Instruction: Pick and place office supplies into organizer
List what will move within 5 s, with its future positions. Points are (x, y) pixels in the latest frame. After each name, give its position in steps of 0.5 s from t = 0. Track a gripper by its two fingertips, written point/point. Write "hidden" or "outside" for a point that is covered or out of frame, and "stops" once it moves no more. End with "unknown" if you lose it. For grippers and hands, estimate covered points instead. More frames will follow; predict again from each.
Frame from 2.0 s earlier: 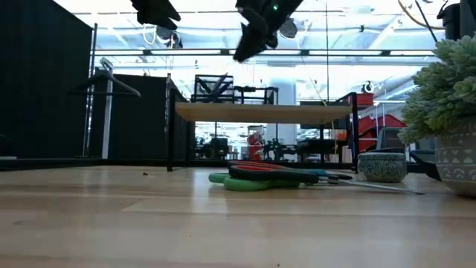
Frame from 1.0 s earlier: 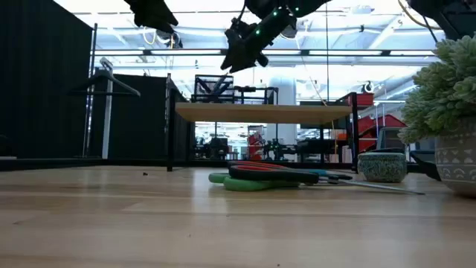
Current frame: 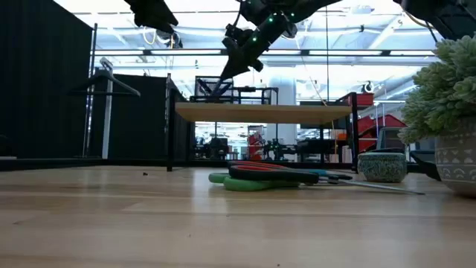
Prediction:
light purple pen: (216, 88) (219, 65) (222, 42) (245, 45) (287, 89) (306, 129) (310, 157) (312, 174) stops
left gripper: (173, 33)/(178, 24) (173, 33)/(178, 24) (173, 33)/(178, 24) (173, 33)/(178, 24) (172, 35)/(176, 26) (171, 38)/(176, 29) (172, 40)/(177, 31) (172, 41)/(177, 32) (173, 40)/(178, 32) (178, 44)/(183, 36) (197, 53)/(204, 46)
right gripper: (220, 78)/(222, 80) (226, 50)/(229, 52) (232, 22)/(235, 25) (252, 18)/(256, 20) (279, 56)/(285, 56) (282, 92)/(289, 92) (272, 113)/(278, 113) (264, 116)/(270, 117) (240, 69)/(247, 72) (230, 44)/(238, 47) (244, 48)/(252, 51)

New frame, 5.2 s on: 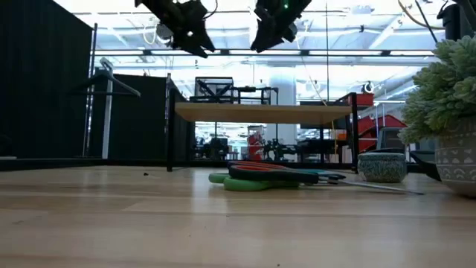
dark purple pen: (218, 95) (218, 95) (218, 95) (218, 95) (215, 95) (213, 94) (211, 93) (208, 89) (206, 73) (210, 42) (215, 23)
black mesh organizer: (231, 92) (231, 92) (231, 92) (230, 92) (227, 92) (225, 92) stops
wooden shelf with black frame: (263, 122) (263, 122) (263, 122) (262, 122) (260, 122) (257, 122) (256, 122) stops
left gripper: (207, 57)/(215, 51) (219, 70)/(224, 65) (223, 79)/(228, 76) (224, 85)/(228, 82) (223, 85)/(226, 83) (223, 85)/(226, 83) (223, 85)/(226, 82) (220, 78)/(223, 76) (216, 56)/(218, 54) (217, 22)/(219, 20) (218, 3)/(221, 2)
right gripper: (251, 49)/(258, 52) (254, 69)/(260, 71) (246, 83)/(253, 86) (239, 89)/(245, 92) (231, 91)/(237, 94) (227, 92)/(232, 95) (226, 91)/(231, 94) (225, 90)/(231, 93) (227, 77)/(232, 80) (219, 47)/(226, 52) (209, 26)/(216, 32)

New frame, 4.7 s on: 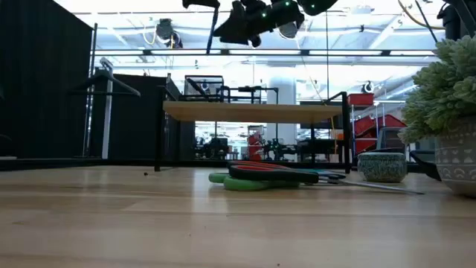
dark purple pen: (213, 29) (216, 19) (227, 21) (247, 54) (274, 112) (285, 155) (294, 171) (294, 172) (296, 172) (306, 173) (320, 175)
left gripper: (217, 7)/(219, 5) (219, 0)/(222, 0) (212, 7)/(215, 2) (204, 15)/(208, 7) (196, 25)/(199, 17) (197, 24)/(201, 16) (198, 24)/(202, 16) (198, 24)/(202, 15) (199, 23)/(203, 14) (199, 23)/(202, 14) (196, 25)/(200, 19)
right gripper: (213, 34)/(221, 41) (207, 21)/(212, 26) (222, 27)/(226, 31) (246, 62)/(250, 65) (277, 122)/(282, 124) (282, 159)/(288, 161) (278, 160)/(284, 162) (273, 156)/(279, 158) (277, 172)/(283, 173) (272, 159)/(278, 161) (257, 119)/(261, 121)

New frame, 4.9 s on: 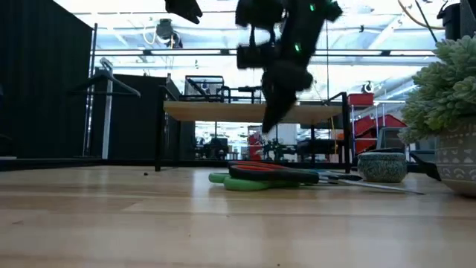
black pen: (201, 91) (201, 91) (201, 91) (201, 91) (201, 91) (201, 91) (200, 92) (199, 92) (196, 89) (193, 85) (194, 83)
left gripper: (199, 23)/(202, 16) (185, 35)/(192, 31) (187, 58)/(193, 51) (189, 69)/(193, 63) (190, 78)/(194, 75) (192, 83)/(195, 79) (190, 84)/(193, 82) (191, 83)/(193, 81) (192, 76)/(194, 74) (193, 69)/(195, 68) (195, 65)/(197, 63)
right gripper: (262, 132)/(266, 134) (239, 66)/(242, 69) (225, 53)/(228, 55) (228, 68)/(230, 70) (235, 77)/(237, 79) (236, 80)/(238, 82) (236, 80)/(238, 82) (235, 78)/(237, 81) (229, 72)/(232, 74) (223, 65)/(227, 67) (208, 67)/(213, 70)

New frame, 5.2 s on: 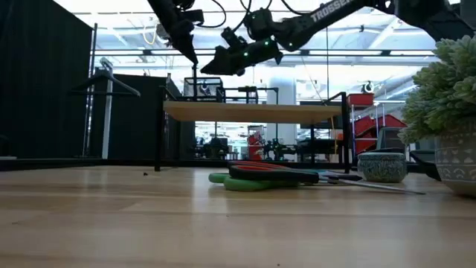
black pen: (195, 83) (205, 71) (203, 71) (206, 57) (222, 33) (257, 74) (292, 116) (294, 153) (320, 176) (324, 176) (324, 176)
left gripper: (196, 64)/(198, 63) (204, 49)/(206, 48) (203, 50)/(205, 48) (198, 39)/(201, 36) (187, 24)/(189, 22) (186, 24)/(190, 22) (186, 25)/(192, 22) (187, 25)/(194, 21) stops
right gripper: (200, 71)/(206, 73) (197, 66)/(205, 70) (199, 68)/(202, 70) (203, 52)/(205, 54) (219, 27)/(221, 30) (248, 70)/(252, 73) (277, 114)/(283, 116) (283, 152)/(289, 153) (288, 173)/(297, 176) (310, 151)/(321, 153) (305, 177)/(314, 179)

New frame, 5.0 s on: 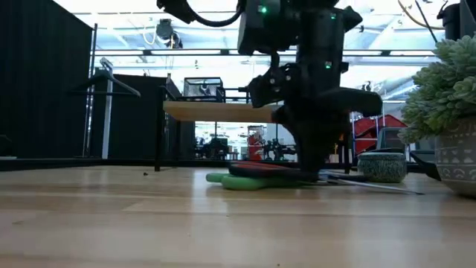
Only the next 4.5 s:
left gripper: (189, 24)/(196, 19) (189, 23)/(196, 19) (190, 22)/(196, 19) (190, 22)/(196, 19) (190, 22)/(196, 19) (190, 22)/(196, 19) (190, 22)/(196, 19) (190, 27)/(197, 23) (191, 35)/(198, 31) (191, 45)/(198, 41)
right gripper: (305, 177)/(314, 179) (294, 175)/(303, 178) (284, 174)/(292, 177) (277, 165)/(285, 168) (282, 168)/(290, 170) (285, 176)/(292, 178) (278, 175)/(285, 177) (265, 137)/(271, 139) (247, 75)/(251, 77) (252, 62)/(258, 64)

